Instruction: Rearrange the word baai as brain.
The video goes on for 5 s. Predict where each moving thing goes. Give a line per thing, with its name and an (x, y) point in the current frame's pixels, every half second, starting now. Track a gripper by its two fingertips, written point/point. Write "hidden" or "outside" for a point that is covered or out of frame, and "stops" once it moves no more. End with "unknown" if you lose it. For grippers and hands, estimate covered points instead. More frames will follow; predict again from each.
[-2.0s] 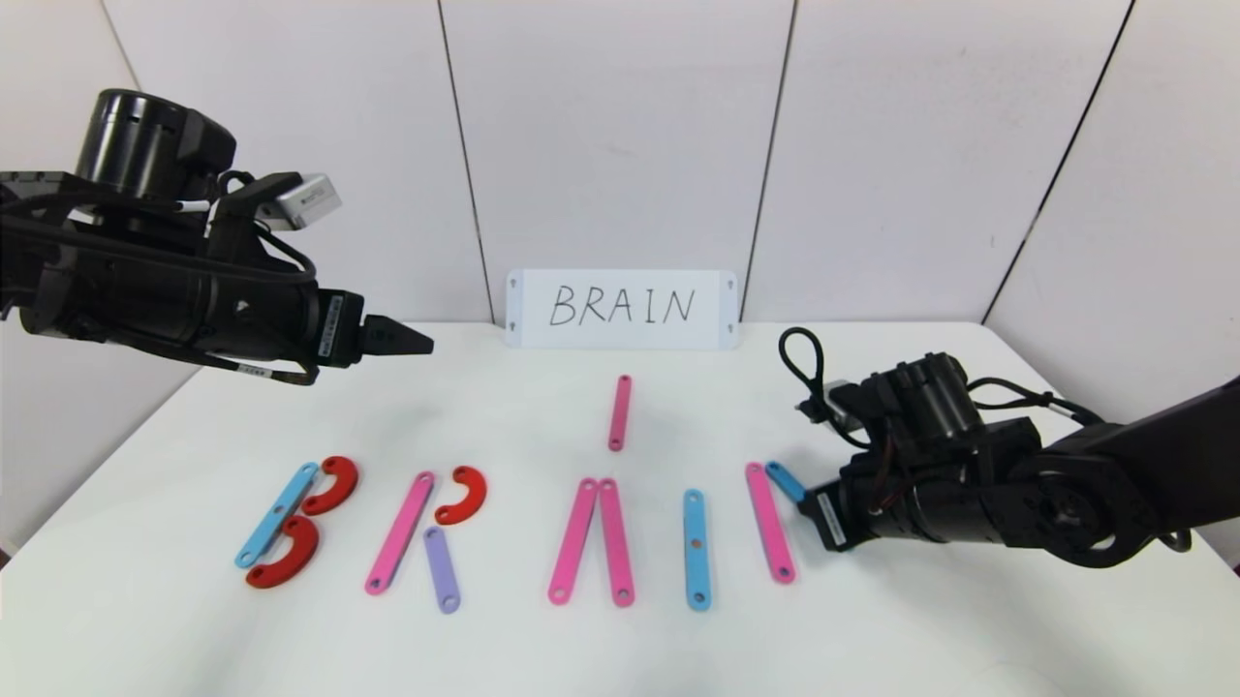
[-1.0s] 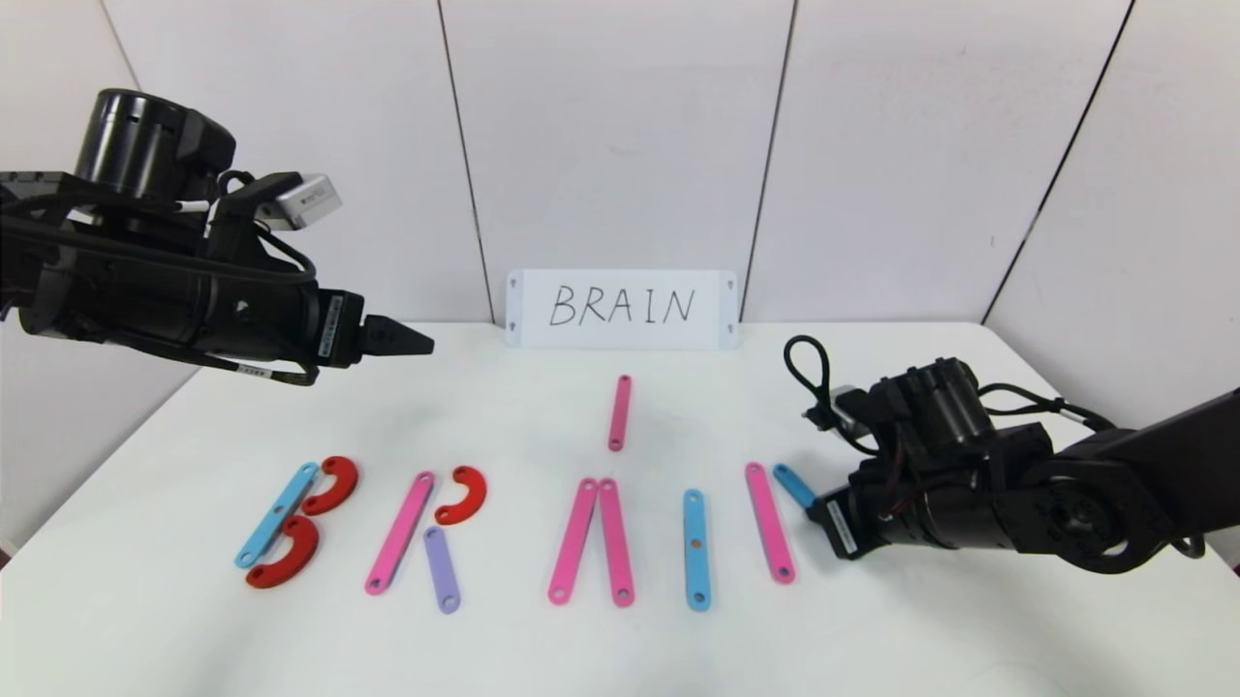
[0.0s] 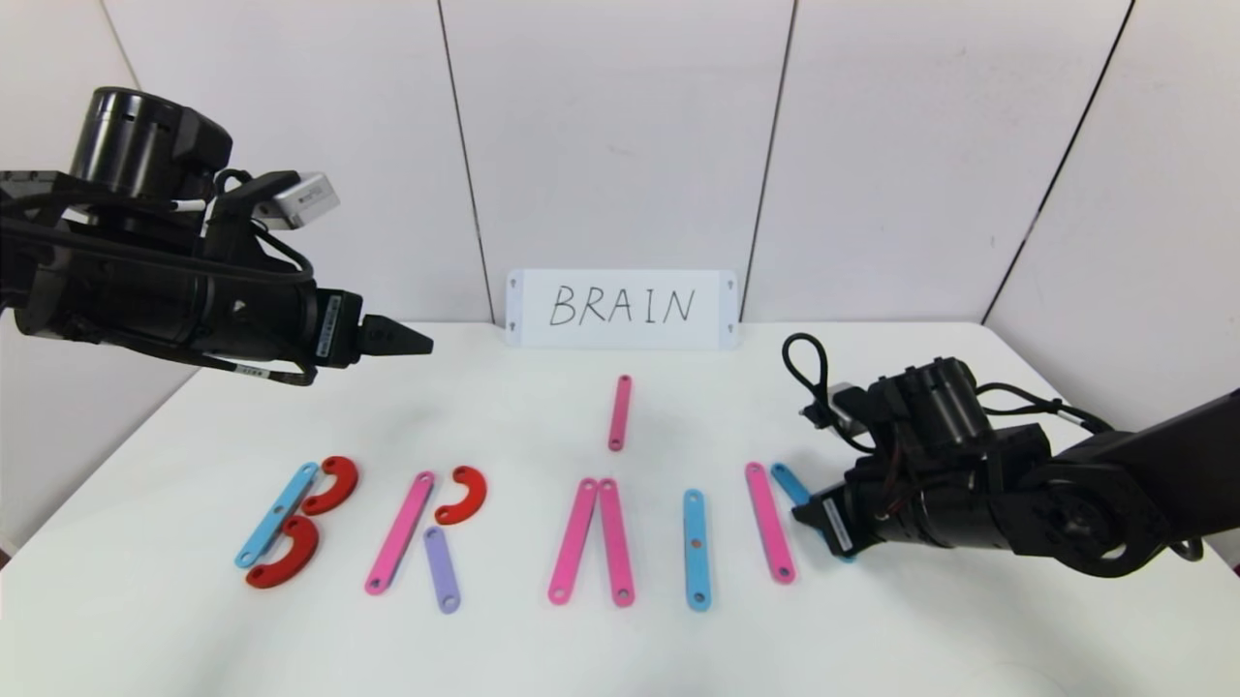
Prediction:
dark pink plastic strip: (620, 412) (620, 412) (620, 412) (620, 412) (620, 412) (620, 412) (620, 412) (622, 412) (622, 414) (641, 404) (703, 396)
robot's right gripper: (805, 509)/(834, 496) (788, 513)/(858, 482) (768, 462)/(841, 434) (691, 398)/(766, 376) (634, 387)/(707, 371) (603, 403)/(672, 387) (594, 413)/(660, 397) (616, 411)/(638, 405) (623, 410)/(632, 408) (636, 399)/(645, 397) (705, 387)/(715, 385)

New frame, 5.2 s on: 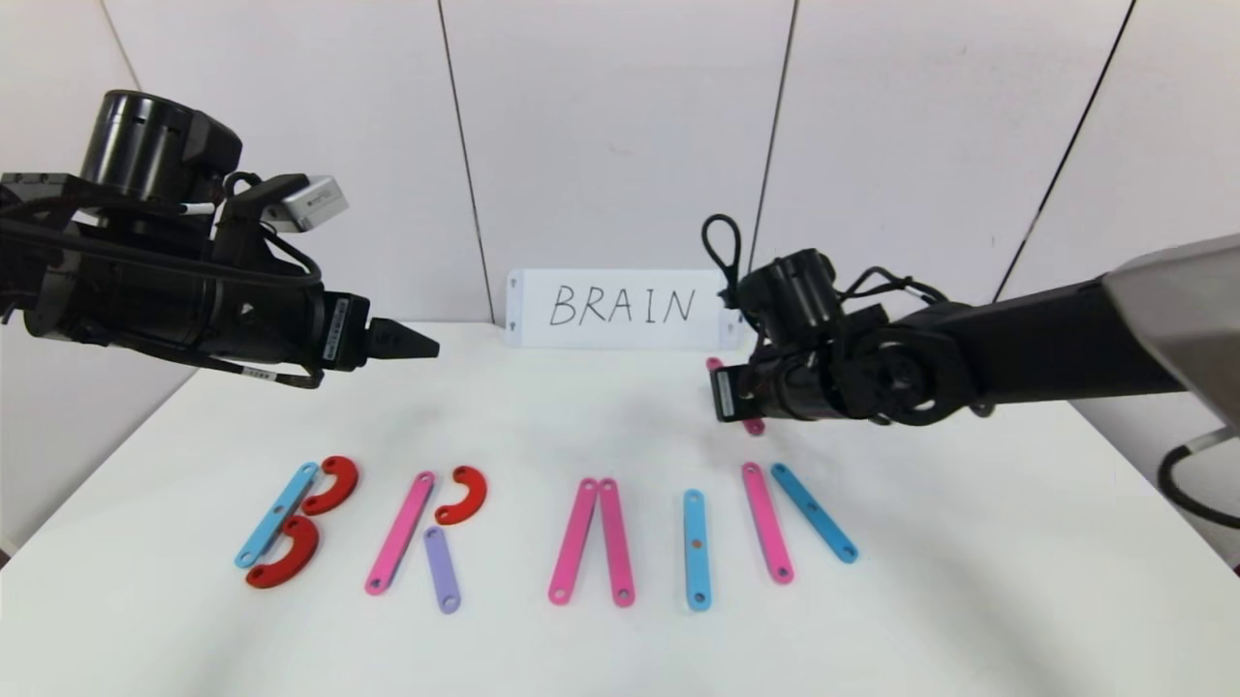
dark pink plastic strip: (734, 395) (806, 440) (849, 476) (849, 495) (850, 499) stops
robot's right gripper: (749, 394)/(760, 393) (834, 433)/(846, 434) (848, 466)/(860, 467) (849, 490)/(862, 492) (850, 491)/(862, 493) (850, 497)/(868, 499) (823, 488)/(900, 497) (793, 455)/(882, 460) (750, 464)/(837, 458) (753, 476)/(839, 465) (757, 474)/(844, 464)

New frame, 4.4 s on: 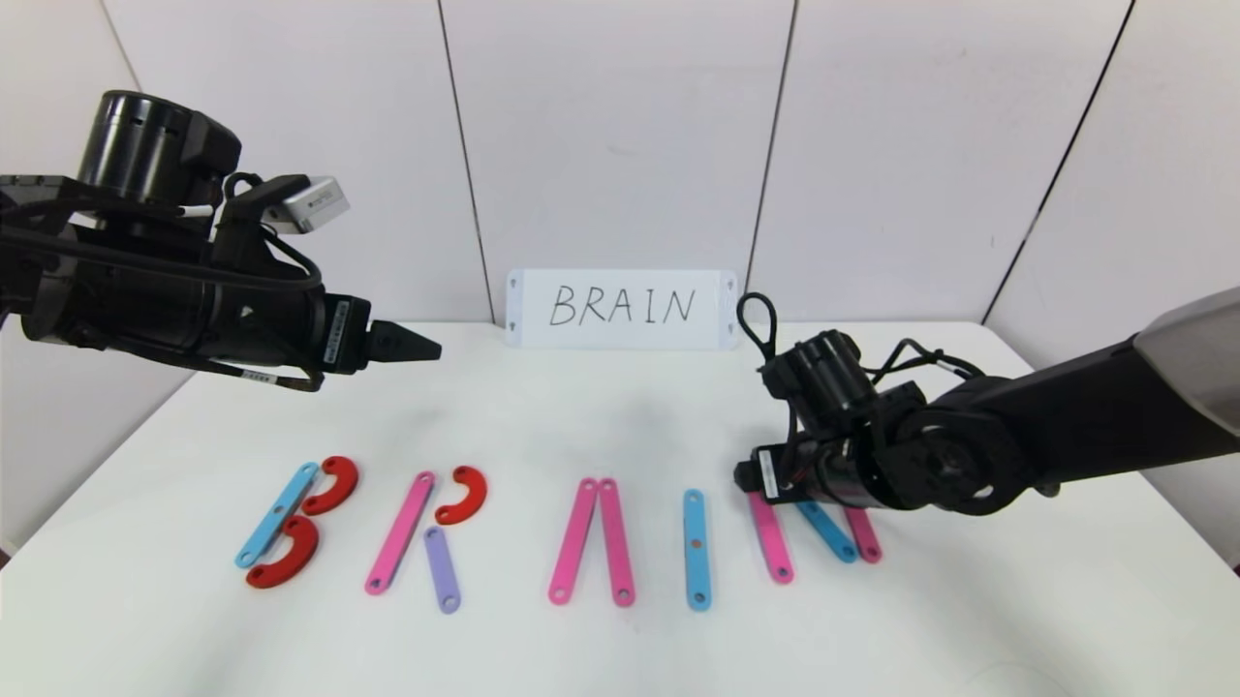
robot's left gripper: (349, 339)/(430, 350) (348, 339)/(430, 350) (348, 339)/(429, 350) (348, 338)/(429, 349) (323, 337)/(408, 349) (204, 411)/(303, 437) (11, 522)/(122, 584) outside outside outside outside
robot's right gripper: (750, 474)/(835, 465) (756, 475)/(843, 464) (760, 473)/(847, 464) (771, 458)/(861, 451) (829, 434)/(932, 429) (984, 463)/(1111, 454) outside outside outside outside outside

